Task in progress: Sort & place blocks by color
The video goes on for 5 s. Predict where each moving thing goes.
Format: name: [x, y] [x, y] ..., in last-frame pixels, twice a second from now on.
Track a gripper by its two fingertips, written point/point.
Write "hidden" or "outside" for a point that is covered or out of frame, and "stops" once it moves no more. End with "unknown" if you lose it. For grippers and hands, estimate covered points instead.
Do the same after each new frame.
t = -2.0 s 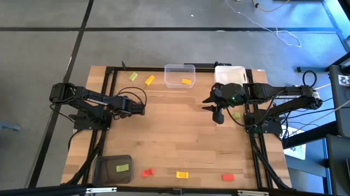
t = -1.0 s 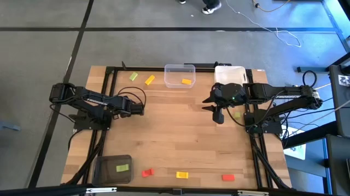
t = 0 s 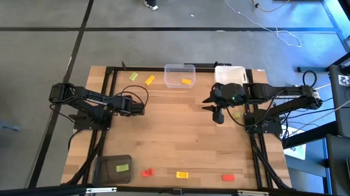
red block: hidden hidden [156, 110] [165, 114] [170, 115] stops
robot's left gripper: [129, 113]/[133, 113] [141, 111]/[144, 113] [155, 112]/[157, 115] [163, 117]/[163, 120] [167, 116]/[167, 119] stops
robot's right gripper: [202, 108]/[203, 103] [202, 108]/[203, 103] [202, 108]/[203, 103] [199, 109]/[199, 103] [185, 115]/[183, 110] [178, 115]/[176, 109] [176, 116]/[175, 110] [174, 117]/[173, 111] [172, 118]/[170, 112] stops

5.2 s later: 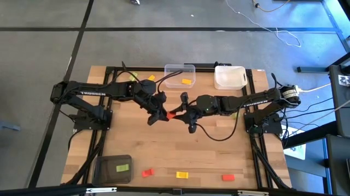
robot's right gripper: [171, 118]/[170, 114] [171, 115]/[170, 110] [172, 114]/[172, 109] [174, 112]/[176, 108] [174, 114]/[175, 107] [173, 114]/[174, 106] [173, 114]/[173, 106] [171, 115]/[172, 107] [169, 114]/[169, 106] [169, 114]/[169, 108] [169, 114]/[169, 109]

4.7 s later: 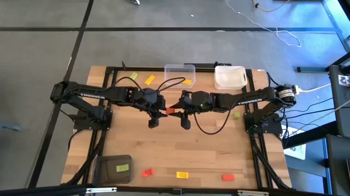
red block: [170, 111] [170, 111] [170, 111] [172, 110] [173, 110] [174, 109] [180, 105] [198, 90] [219, 83] hidden hidden
robot's left gripper: [168, 111]/[168, 115] [168, 110]/[168, 115] [168, 110]/[168, 115] [169, 110]/[169, 115] [169, 107]/[169, 112] [167, 106]/[167, 111] [160, 105]/[161, 110] stops
robot's right gripper: [169, 114]/[169, 109] [169, 114]/[169, 109] [169, 115]/[169, 110] [171, 114]/[171, 109] [172, 114]/[173, 109] [172, 113]/[173, 108] [175, 110]/[176, 105] [197, 91]/[200, 87] [222, 75]/[226, 73] [219, 77]/[223, 76] [218, 83]/[222, 82]

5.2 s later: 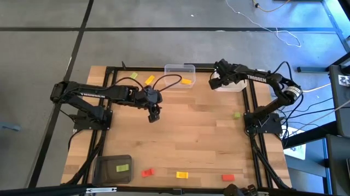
robot's left gripper: [160, 103]/[162, 108] [155, 95]/[158, 98] [145, 83]/[149, 84] [141, 81]/[145, 81] [150, 83]/[153, 83] [149, 79]/[153, 79] [146, 81]/[151, 80] [146, 83]/[152, 84] [145, 78]/[151, 79] [145, 79]/[150, 80] [145, 81]/[150, 83]
robot's right gripper: [217, 83]/[223, 81] [215, 76]/[221, 73] [204, 70]/[208, 64] [200, 83]/[201, 76] stops

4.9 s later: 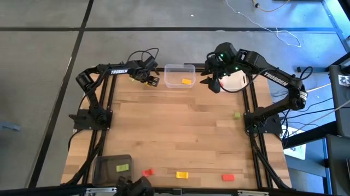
yellow block: [150, 80] [150, 80] hidden hidden hidden hidden hidden [156, 72] [166, 69] [178, 74] [180, 78]
robot's left gripper: [145, 80]/[150, 82] [145, 81]/[150, 84] [146, 82]/[151, 85] [148, 81]/[153, 83] [148, 79]/[153, 82] [149, 81]/[154, 83] [151, 82]/[153, 84] [152, 77]/[154, 78] [161, 71]/[163, 73] [176, 76]/[177, 78] [176, 79]/[178, 81]

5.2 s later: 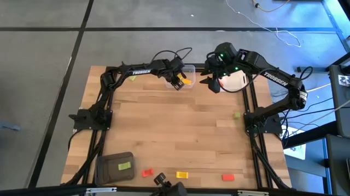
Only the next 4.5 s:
yellow block: [180, 78] [180, 79] [178, 79] [177, 80] [175, 81] [174, 83] stops
robot's left gripper: [175, 80]/[177, 82] [175, 81]/[177, 83] [173, 82]/[176, 84] [173, 81]/[175, 83] [172, 79]/[174, 82] [172, 80]/[175, 82] [170, 87]/[173, 90] [161, 82]/[163, 85] [148, 98]/[149, 102] [140, 104]/[141, 109]
robot's right gripper: [200, 82]/[201, 75] [200, 82]/[201, 75] [200, 82]/[201, 75] [200, 82]/[201, 75] [200, 82]/[201, 75] [200, 82]/[201, 75] [200, 82]/[201, 75] [199, 81]/[200, 74] [199, 97]/[197, 90] [204, 106]/[203, 98]

